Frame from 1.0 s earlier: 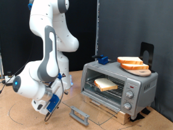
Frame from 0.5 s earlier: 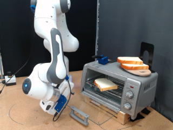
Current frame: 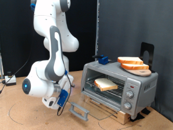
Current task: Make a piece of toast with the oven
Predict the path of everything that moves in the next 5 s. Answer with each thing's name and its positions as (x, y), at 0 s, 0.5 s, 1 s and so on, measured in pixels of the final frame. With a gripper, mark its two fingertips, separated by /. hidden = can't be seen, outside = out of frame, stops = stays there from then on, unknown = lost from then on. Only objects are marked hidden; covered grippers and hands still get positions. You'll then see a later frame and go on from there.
glass oven door with handle: (90, 106) (92, 100) (95, 94) (99, 90) (103, 87) stops
gripper: (67, 99)/(73, 87) (67, 89)/(72, 76) (73, 80)/(76, 67) (78, 75)/(81, 61) (83, 70)/(87, 58) (81, 74)/(87, 61) (78, 75)/(84, 63) (73, 76)/(78, 62) (67, 79)/(73, 64) (75, 77)/(79, 61) (81, 80)/(84, 64)

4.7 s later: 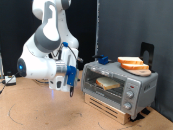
gripper: (79, 79)/(82, 63) (85, 81)/(87, 65) (94, 93)/(97, 76) (96, 95)/(97, 77) (103, 102)/(105, 85) (110, 110)/(113, 94) (117, 113)/(119, 98) (124, 112)/(126, 97) (124, 111)/(126, 98) (125, 108)/(126, 105) (125, 107)/(125, 106)

